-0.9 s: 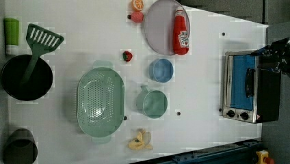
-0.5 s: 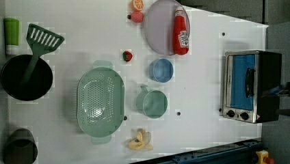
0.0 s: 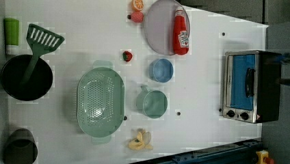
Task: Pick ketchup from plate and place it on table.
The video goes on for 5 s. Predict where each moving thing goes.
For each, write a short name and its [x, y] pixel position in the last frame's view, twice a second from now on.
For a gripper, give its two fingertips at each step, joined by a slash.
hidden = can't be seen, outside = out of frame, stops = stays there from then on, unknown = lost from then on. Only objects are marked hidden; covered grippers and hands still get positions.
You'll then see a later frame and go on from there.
red ketchup bottle: [181, 32] [181, 32] [181, 32] [181, 32] [181, 32] [181, 32] [181, 30] [187, 33] [222, 31] [226, 47] [224, 67]
black robot gripper: [266, 59]/[276, 81] [216, 58]/[229, 72] [192, 51]/[207, 59] [182, 46]/[196, 51] [173, 40]/[187, 44] [171, 36]/[184, 39] [171, 34]/[182, 34] [177, 35]/[189, 36] [210, 33]/[224, 34] [215, 49]/[229, 49] [213, 68]/[226, 68]

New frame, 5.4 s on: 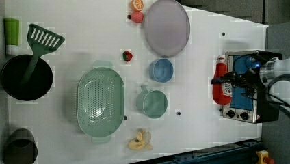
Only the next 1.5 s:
red ketchup bottle: [222, 82] [209, 83] [196, 85] [189, 86]
black robot gripper: [211, 82]/[224, 82] [206, 81]/[219, 83] [201, 79]/[214, 83] [198, 78]/[212, 84]

